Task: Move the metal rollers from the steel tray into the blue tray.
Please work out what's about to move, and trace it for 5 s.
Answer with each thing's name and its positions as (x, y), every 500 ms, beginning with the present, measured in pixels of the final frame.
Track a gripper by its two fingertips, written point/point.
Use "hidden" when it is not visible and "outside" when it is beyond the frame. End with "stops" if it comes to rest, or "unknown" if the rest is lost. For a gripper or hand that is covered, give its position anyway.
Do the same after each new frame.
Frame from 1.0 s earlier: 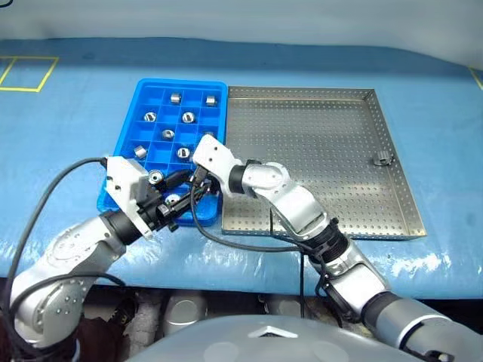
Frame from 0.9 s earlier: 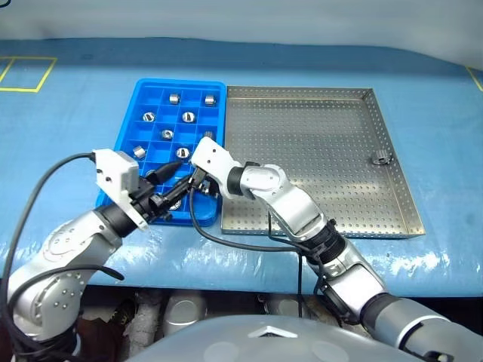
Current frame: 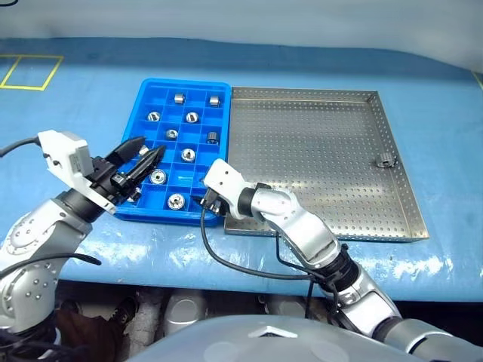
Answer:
metal roller: (386, 160) (386, 161) (386, 162) (386, 162) (386, 162) (387, 163) (388, 164) hidden (354, 141) hidden hidden
blue compartment tray: (173, 149) (173, 150) (172, 151) (171, 152) (171, 155) (172, 157) (172, 159) (166, 160) (144, 170) (152, 164) (156, 163)
left gripper: (145, 138)/(165, 147) (148, 136)/(168, 145) (148, 134)/(168, 143) (148, 134)/(168, 141) (150, 134)/(171, 143) (153, 131)/(174, 141) (164, 128)/(183, 137) (202, 117)/(219, 127) (248, 123)/(264, 137) (246, 140)/(261, 153) (247, 143)/(262, 156)
right gripper: (193, 198)/(203, 183) (199, 202)/(208, 187) (205, 207)/(215, 193) (211, 211)/(220, 198) (211, 215)/(220, 201) (212, 215)/(221, 201) (232, 199)/(243, 186) (334, 133)/(353, 125) (372, 149)/(389, 146) (348, 144)/(367, 141) (349, 146)/(366, 144)

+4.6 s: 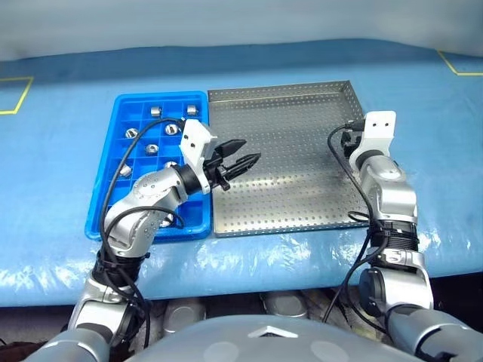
metal roller: hidden hidden hidden hidden hidden hidden (272, 136) (205, 158) (198, 168) (193, 176) (189, 185)
blue compartment tray: (153, 164) (156, 162) (158, 161) (157, 162) (156, 163) (153, 164) (155, 164) (162, 160) (164, 159) (161, 160) (155, 162)
left gripper: (247, 141)/(262, 154) (247, 144)/(262, 156) (248, 146)/(263, 159) (251, 146)/(265, 159) (253, 146)/(268, 160) (233, 134)/(248, 148) (175, 113)/(193, 124) (119, 111)/(141, 119) (75, 116)/(101, 120) (108, 124)/(132, 133) (167, 133)/(189, 151)
right gripper: (345, 144)/(364, 141) (349, 147)/(367, 144) (353, 149)/(370, 147) (354, 150)/(369, 147) (354, 151)/(369, 148) (336, 139)/(350, 135) (265, 141)/(281, 134) (200, 166)/(213, 154) (194, 175)/(205, 163) (216, 172)/(232, 160) (256, 162)/(281, 150)

